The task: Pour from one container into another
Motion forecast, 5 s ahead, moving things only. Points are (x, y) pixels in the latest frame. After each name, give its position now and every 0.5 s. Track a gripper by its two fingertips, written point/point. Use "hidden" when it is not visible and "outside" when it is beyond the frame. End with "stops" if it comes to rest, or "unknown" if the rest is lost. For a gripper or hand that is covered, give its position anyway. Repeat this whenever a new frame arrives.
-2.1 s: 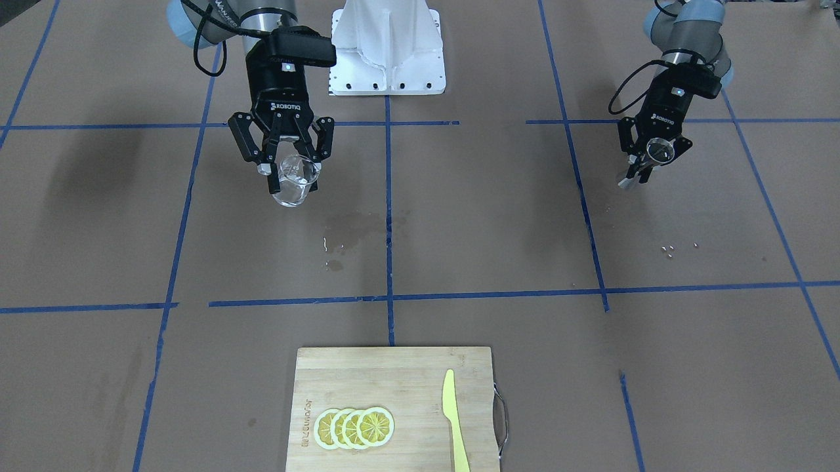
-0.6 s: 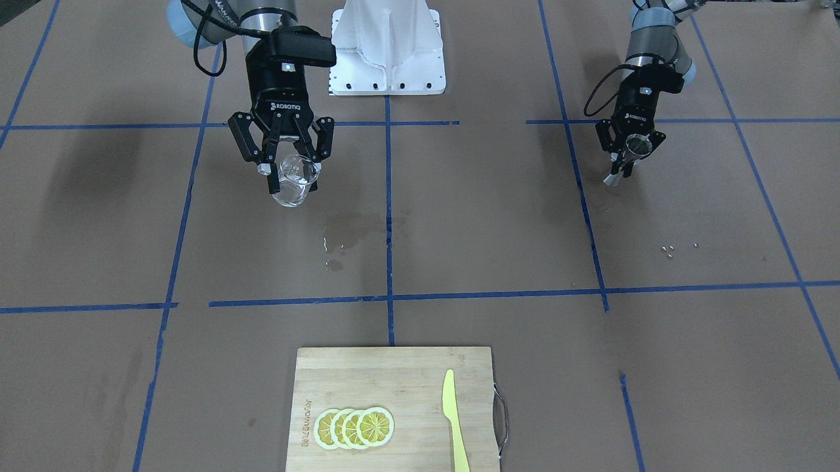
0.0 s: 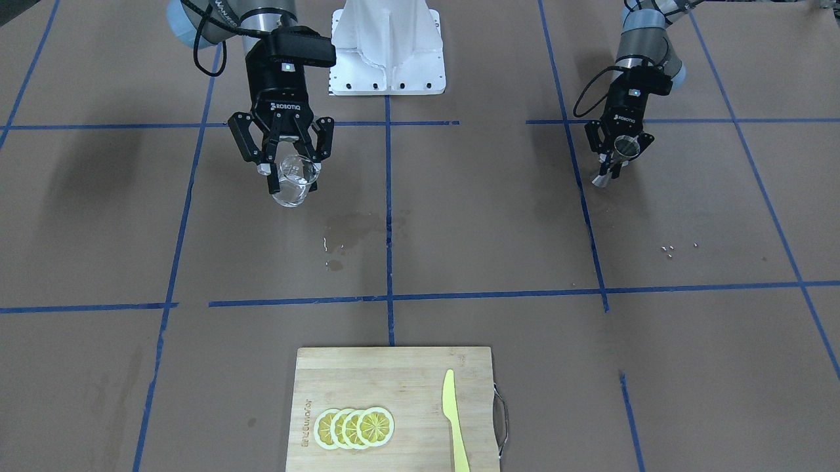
robot's left gripper: (613, 179)/(604, 177) (609, 180)/(599, 177) (608, 181)/(598, 179) (606, 181)/(596, 179) (604, 183)/(594, 181) (601, 185)/(591, 182) (602, 184)/(588, 180) (616, 182)/(579, 172) (624, 174)/(582, 162) (637, 162)/(593, 149) (645, 167)/(600, 150)

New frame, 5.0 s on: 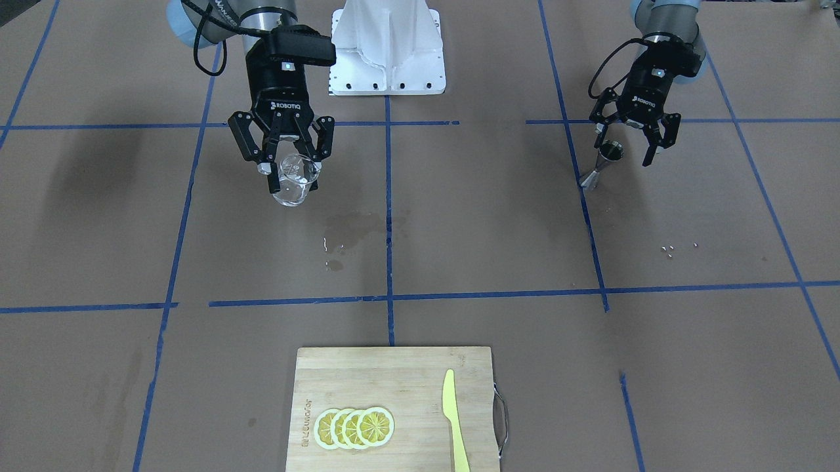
clear glass measuring cup: (294, 181) (294, 181) (294, 181) (294, 181) (294, 181) (282, 183) (268, 185) (252, 185) (232, 183) (212, 181) (201, 184)
robot's left gripper: (645, 166)/(599, 149) (687, 188)/(636, 166) (759, 221)/(703, 200) outside/(810, 212) outside outside stops
robot's right gripper: (308, 197)/(276, 199) (309, 197)/(276, 199) (308, 197)/(276, 199) (307, 198)/(274, 200) (307, 197)/(274, 199) (308, 196)/(275, 198) (301, 197)/(268, 199) (265, 201)/(232, 204) (246, 198)/(215, 201) (228, 193)/(199, 195) (214, 196)/(185, 196)

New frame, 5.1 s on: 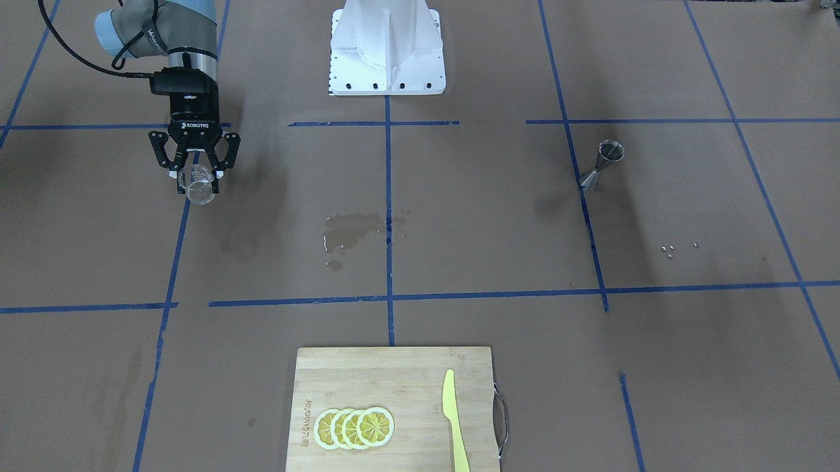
clear glass measuring cup: (198, 185) (193, 190) (188, 196) (183, 202) (178, 200) stops
robot's right gripper: (211, 197)/(182, 197) (202, 205)/(175, 205) (198, 210)/(172, 211) (197, 211)/(171, 212) (205, 206)/(168, 209) (210, 202)/(163, 206) (207, 200)/(158, 203) (202, 197)/(150, 201) (195, 209)/(142, 214) (164, 236)/(111, 244) (94, 239)/(36, 250)

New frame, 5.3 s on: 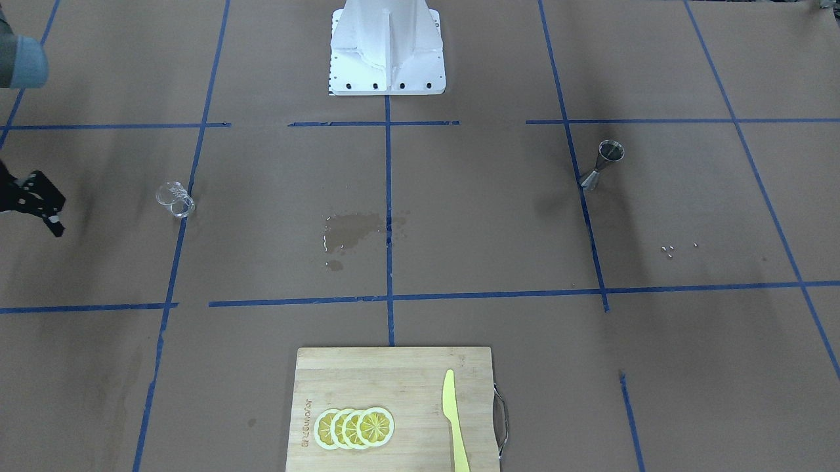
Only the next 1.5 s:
robot's right gripper: (28, 230)/outside outside outside outside

